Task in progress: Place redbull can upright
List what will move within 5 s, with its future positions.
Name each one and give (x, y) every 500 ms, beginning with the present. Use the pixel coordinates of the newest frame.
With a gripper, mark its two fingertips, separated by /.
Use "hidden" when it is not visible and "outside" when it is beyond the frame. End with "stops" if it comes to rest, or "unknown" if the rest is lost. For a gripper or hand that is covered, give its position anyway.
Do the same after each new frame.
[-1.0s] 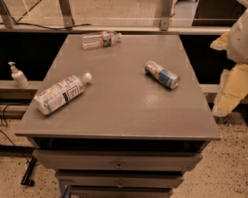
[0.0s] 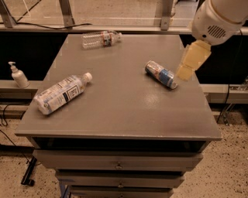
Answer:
blue and silver Red Bull can: (162, 75) (162, 75) (162, 75) (162, 75) (163, 75) (166, 70) (167, 61) (165, 49) (161, 46) (158, 52) (158, 58)
robot gripper with yellow fingers: (177, 81)/(190, 29) (156, 73)/(172, 32) (143, 74)/(160, 39) (141, 77)/(157, 51) (145, 78)/(157, 64) (149, 70)/(158, 59) (151, 57)/(158, 47) (152, 42)/(156, 32) (152, 37)/(155, 26) (153, 45)/(155, 32) (155, 53)/(156, 39)

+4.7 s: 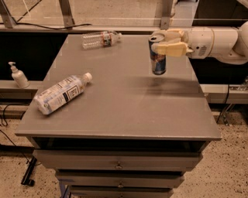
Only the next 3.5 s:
blue and silver Red Bull can: (157, 55) (159, 60) (160, 66) (161, 67) stops
robot gripper with yellow fingers: (154, 48)/(155, 34) (156, 55)/(157, 42) (158, 63)/(159, 49) (158, 64)/(159, 50) (158, 69)/(160, 52) (170, 82)/(162, 49) (187, 84)/(180, 46) (200, 84)/(196, 44)

